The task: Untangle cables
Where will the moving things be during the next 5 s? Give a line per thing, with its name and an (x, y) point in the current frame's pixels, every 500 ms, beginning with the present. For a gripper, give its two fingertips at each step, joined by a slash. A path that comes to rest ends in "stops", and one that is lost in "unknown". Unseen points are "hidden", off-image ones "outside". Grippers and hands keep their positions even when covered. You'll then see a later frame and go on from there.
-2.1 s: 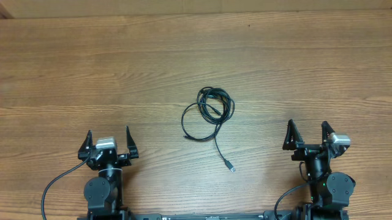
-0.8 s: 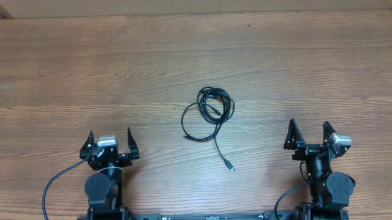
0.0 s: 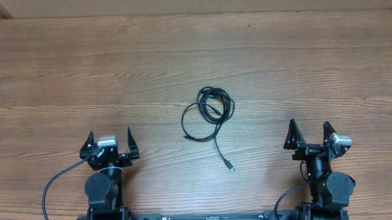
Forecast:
robot's left gripper: (94, 133)/(128, 129) (94, 133)/(128, 129) (94, 133)/(128, 129) (94, 133)/(128, 129) (94, 133)/(128, 129) (94, 133)/(128, 129) (94, 133)/(128, 129) (86, 131)/(121, 127) (78, 121)/(119, 117) (45, 113)/(103, 112) (73, 54)/(127, 74)
robot's right gripper: (293, 121)/(324, 123) (293, 121)/(324, 123) (293, 121)/(324, 123) (293, 121)/(324, 123) (293, 121)/(324, 123) (293, 121)/(324, 123) (293, 121)/(324, 123) (295, 120)/(326, 121) (300, 116)/(334, 116) (325, 122)/(371, 117) (345, 86)/outside

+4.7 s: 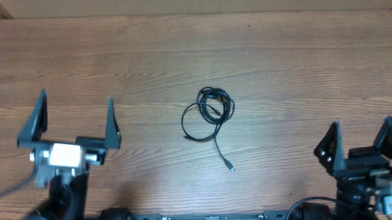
robot's left gripper: (48, 88)/(109, 95) (96, 47)/(139, 68) (142, 68)/(169, 81) (172, 85)/(194, 88) (192, 90)/(199, 90) (194, 96)/(202, 96) (196, 96)/(207, 96) (202, 96)/(205, 96) (203, 91)/(203, 91) (190, 83)/(210, 88) (197, 93)/(213, 97)
robot's right gripper: (338, 121)/(389, 115) (331, 63)/(375, 60) (281, 59)/(305, 55) (266, 68)/(282, 68) (276, 67)/(276, 67) (267, 69)/(268, 70) (261, 67)/(267, 69) (257, 79)/(267, 85) (240, 88)/(253, 93) (237, 91)/(248, 96) (236, 97)/(249, 102)

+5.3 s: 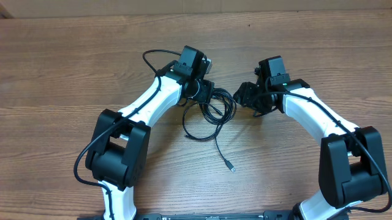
tangled black cable bundle: (213, 115) (212, 114) (210, 113) (205, 105) (205, 106) (207, 109) (207, 109) (207, 109) (208, 108) (207, 105) (203, 105)
robot's left gripper: (196, 91)/(211, 94) (197, 97)/(206, 98) (201, 98)/(201, 98) (201, 89)/(201, 89) (206, 90)/(206, 90) (207, 91)/(208, 91) (207, 91)/(208, 91) (207, 91)/(208, 91) (207, 91)/(207, 91) (197, 89)/(197, 89) (196, 88)/(196, 88)
robot's right gripper: (234, 98)/(247, 104) (230, 100)/(242, 105) (231, 103)/(243, 109) (229, 100)/(244, 108) (225, 96)/(236, 102) (222, 98)/(232, 103) (218, 99)/(228, 102) (220, 99)/(229, 102) (223, 102)/(223, 102) (227, 86)/(227, 86) (224, 86)/(235, 94)

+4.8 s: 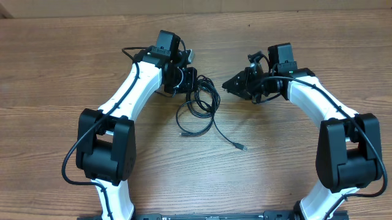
tangled black cable bundle: (203, 105) (204, 105) (204, 106) (206, 105) (207, 99) (208, 97) (209, 100) (209, 101) (206, 97) (208, 95) (202, 94)
robot's left gripper: (196, 88)/(196, 88) (189, 89)/(204, 87) (191, 91)/(202, 90) (197, 97)/(197, 97) (197, 83)/(198, 83) (205, 84)/(205, 84) (207, 85)/(207, 85) (207, 86)/(208, 86) (203, 82)/(203, 82) (206, 76)/(206, 75) (196, 66)/(196, 66)
robot's right gripper: (224, 87)/(227, 90) (223, 90)/(237, 97) (222, 91)/(230, 94) (221, 91)/(232, 94) (219, 88)/(234, 92) (227, 87)/(236, 91) (219, 94)/(230, 96) (221, 91)/(233, 92) (213, 102)/(223, 105) (195, 111)/(204, 113) (191, 123)/(198, 124)

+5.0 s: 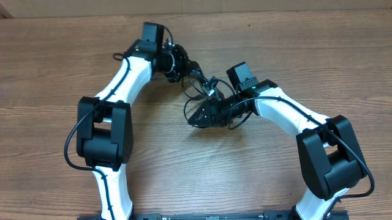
tangled black cable bundle: (202, 94) (186, 94) (198, 100) (202, 99) stops
robot's left gripper: (196, 66)/(196, 66) (181, 74)/(181, 74) (204, 85)/(204, 85) (205, 83)/(205, 83) (205, 81)/(205, 81) (201, 79)/(201, 79) (200, 79)/(201, 79) (202, 79)/(202, 79) (202, 79)/(202, 79) (200, 79)/(200, 79) (195, 79)/(195, 79)
robot's right gripper: (191, 123)/(198, 124) (199, 120)/(207, 122) (215, 101)/(226, 102) (220, 86)/(228, 86) (216, 79)/(225, 80) (217, 80)/(226, 81) (215, 88)/(224, 89) (215, 87)/(222, 88) (213, 89)/(218, 89) (214, 95)/(214, 95) (216, 87)/(216, 87)

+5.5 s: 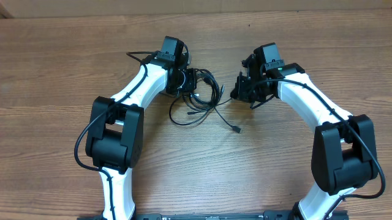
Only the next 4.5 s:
robot's right gripper: (234, 96)/(234, 96) (225, 90)/(236, 92) (213, 87)/(222, 86) (214, 96)/(219, 96) (212, 91)/(217, 91) (215, 92)/(218, 92) (217, 95)/(217, 95) (230, 99)/(230, 99) (218, 89)/(227, 90) (211, 90)/(219, 89)

